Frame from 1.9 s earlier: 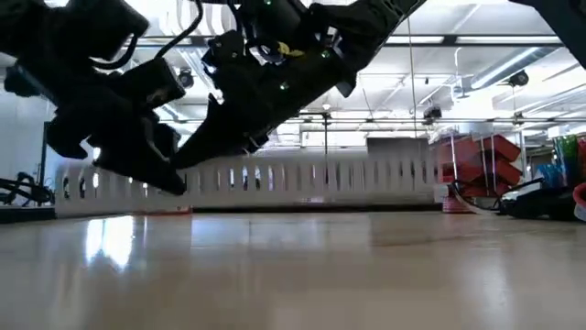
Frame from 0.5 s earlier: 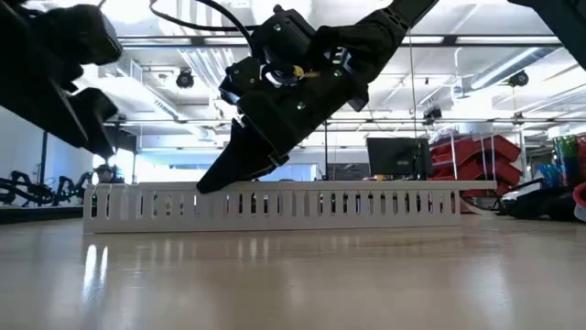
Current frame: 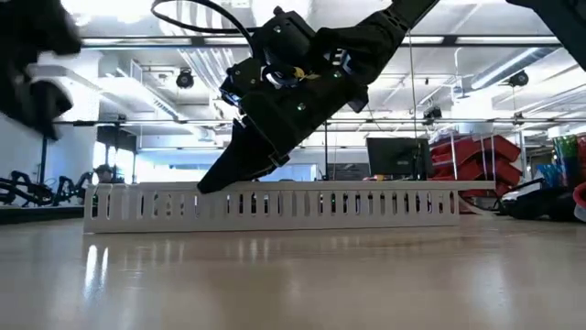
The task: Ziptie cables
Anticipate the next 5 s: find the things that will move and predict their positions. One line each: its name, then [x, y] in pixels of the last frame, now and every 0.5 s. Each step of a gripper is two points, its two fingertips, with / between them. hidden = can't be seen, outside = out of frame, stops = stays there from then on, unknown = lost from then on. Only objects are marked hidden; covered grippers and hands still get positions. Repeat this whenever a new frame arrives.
long gray duct cover: [318, 185] [318, 185] [318, 185] [315, 186] [311, 186] [306, 185] [301, 185] [296, 184] [289, 182] [283, 182] [279, 185]
left gripper: [20, 119]/[55, 138] [58, 166]/[76, 169] [95, 213]/[97, 200] [103, 220]/[105, 205] [111, 228]/[113, 211] [111, 228]/[113, 211] [111, 228]/[113, 211] [112, 228]/[113, 211] [114, 229]/[115, 211] [116, 229]/[117, 212] [119, 229]/[119, 212]
right gripper: [201, 191]/[201, 184] [201, 191]/[201, 184] [201, 191]/[201, 184] [202, 191]/[202, 185] [204, 192]/[203, 185] [198, 191]/[198, 184] [192, 189]/[193, 184] [183, 189]/[184, 183] [170, 188]/[170, 183] [158, 188]/[157, 183] [156, 190]/[155, 184]

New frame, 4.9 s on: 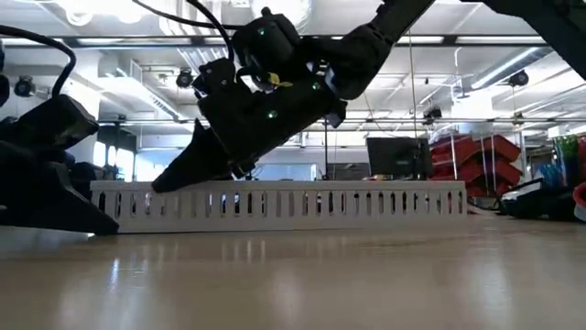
left gripper: [118, 229]/[118, 212] [123, 228]/[123, 212] [124, 228]/[124, 212] [121, 228]/[122, 212] [120, 228]/[120, 212] [118, 228]/[119, 209] [122, 215]/[126, 191] [153, 170]/[154, 148] [184, 124]/[183, 105] [196, 93]/[193, 78] [179, 84]/[175, 76]
right gripper: [155, 190]/[154, 184] [162, 191]/[160, 184] [166, 191]/[163, 184] [162, 189]/[161, 184] [160, 189]/[159, 183] [164, 187]/[160, 180] [200, 165]/[180, 154] [239, 112]/[227, 96] [277, 59]/[273, 38] [320, 33]/[321, 12] [370, 48]/[373, 37]

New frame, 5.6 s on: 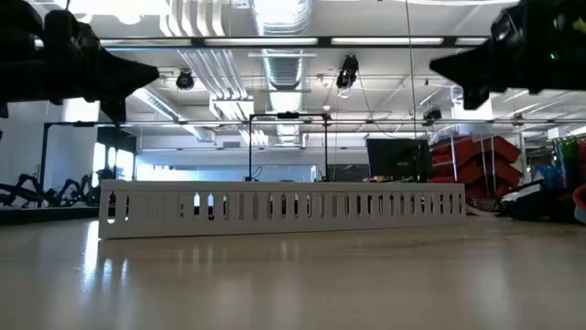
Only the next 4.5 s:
left gripper: [158, 72]/[154, 74] [142, 39]/[138, 42] [140, 42]/[136, 45] [143, 48]/[138, 48] [149, 61]/[143, 55] [152, 67]/[144, 56] [139, 49]/[133, 43] [140, 70]/[135, 65] [146, 85]/[141, 80] [149, 93]/[145, 89]
right gripper: [430, 65]/[436, 66] [435, 78]/[439, 79] [434, 87]/[439, 87] [432, 94]/[437, 94] [428, 106]/[434, 106] [429, 108]/[434, 107] [442, 73]/[446, 73] [444, 69]/[449, 69] [444, 73]/[449, 73] [444, 75]/[449, 75]

